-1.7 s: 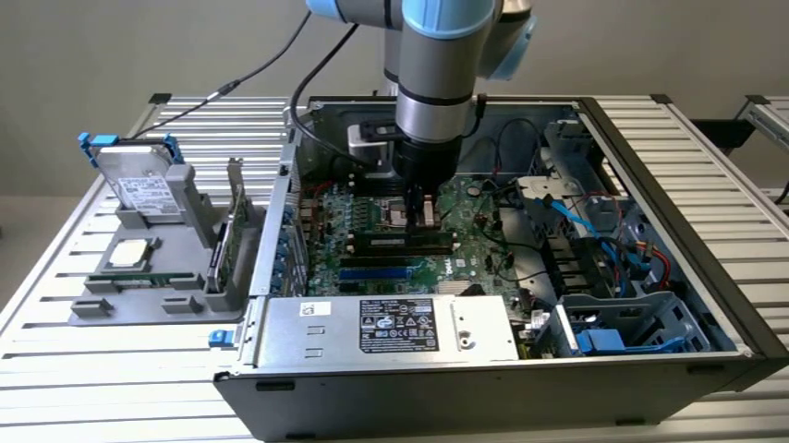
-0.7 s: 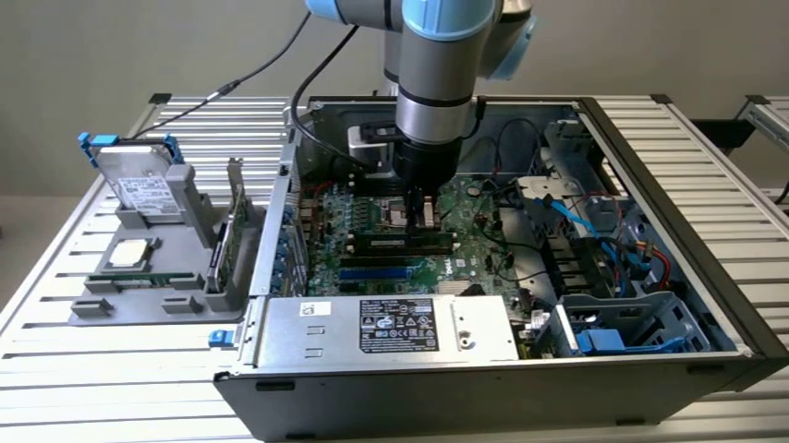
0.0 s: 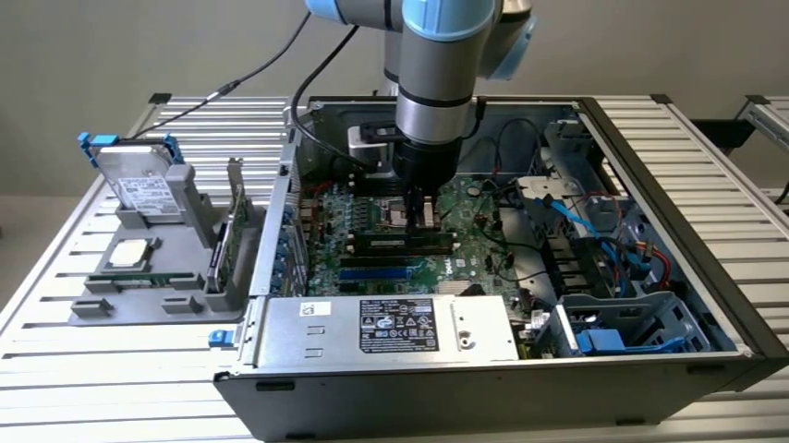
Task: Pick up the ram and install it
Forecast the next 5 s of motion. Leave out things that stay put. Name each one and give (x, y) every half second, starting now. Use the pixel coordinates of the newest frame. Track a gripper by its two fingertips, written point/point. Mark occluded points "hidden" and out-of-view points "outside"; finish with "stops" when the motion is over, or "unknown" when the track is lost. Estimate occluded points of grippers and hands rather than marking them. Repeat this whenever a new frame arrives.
gripper: (412, 241)/(413, 243) (412, 241)/(413, 243) (412, 242)/(413, 244) (412, 241)/(413, 245) (411, 234)/(414, 250) (411, 225)/(415, 244) (412, 220)/(416, 238) (413, 226)/(414, 233) stops

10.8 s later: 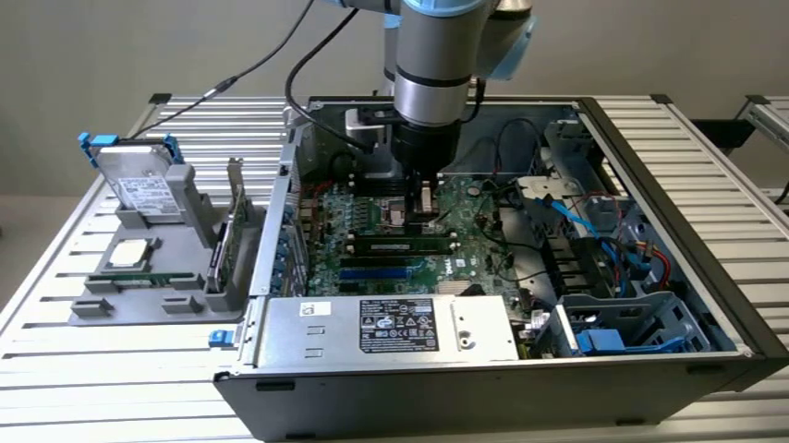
gripper: (412, 230)/(412, 230) (399, 230)/(399, 230) (390, 231)/(390, 231) (389, 234)/(389, 234) (389, 235)/(389, 235) (388, 237)/(388, 237) (388, 238)/(388, 238) (389, 234)/(389, 235) (393, 233)/(393, 233) (401, 232)/(401, 232) (406, 229)/(406, 230)

